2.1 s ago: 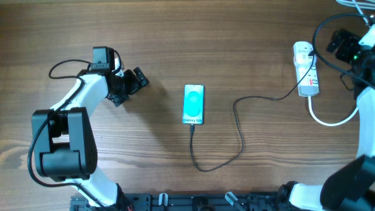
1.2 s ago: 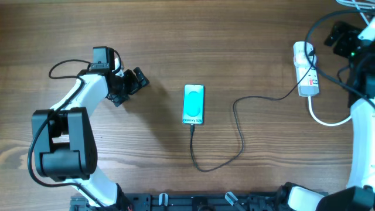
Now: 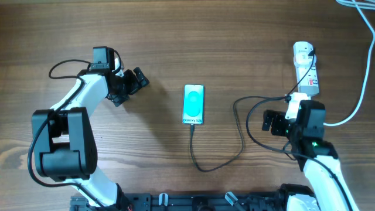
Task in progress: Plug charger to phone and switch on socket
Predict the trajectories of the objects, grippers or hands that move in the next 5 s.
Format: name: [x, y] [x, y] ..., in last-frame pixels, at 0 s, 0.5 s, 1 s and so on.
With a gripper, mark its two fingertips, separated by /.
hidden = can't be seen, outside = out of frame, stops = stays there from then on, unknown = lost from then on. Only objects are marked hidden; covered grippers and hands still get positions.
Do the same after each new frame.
robot's right gripper: [265, 111]/[292, 114] [263, 104]/[289, 107] [261, 112]/[287, 115] [262, 113]/[287, 116] [264, 116]/[290, 118] [270, 109]/[299, 108] [273, 108]/[303, 106] stops

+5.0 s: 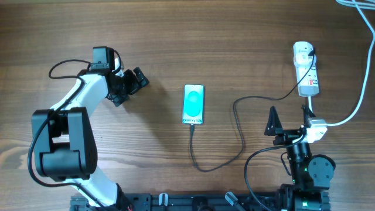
robot's left gripper: [128, 96]/[148, 82] [126, 97]/[146, 83] [114, 82]/[136, 68] [108, 124]/[132, 111] [111, 136]/[134, 124] [115, 122]/[139, 117] [119, 128]/[143, 124] [119, 131]/[143, 128] [116, 127]/[141, 124] [112, 119]/[139, 118] [105, 111]/[134, 113]

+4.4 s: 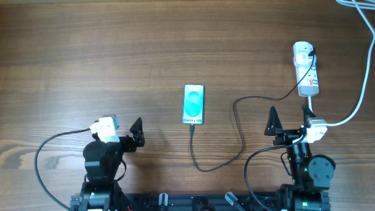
robot's left gripper: [113, 121]/[139, 119] [107, 113]/[135, 113] [104, 111]/[134, 112] stops

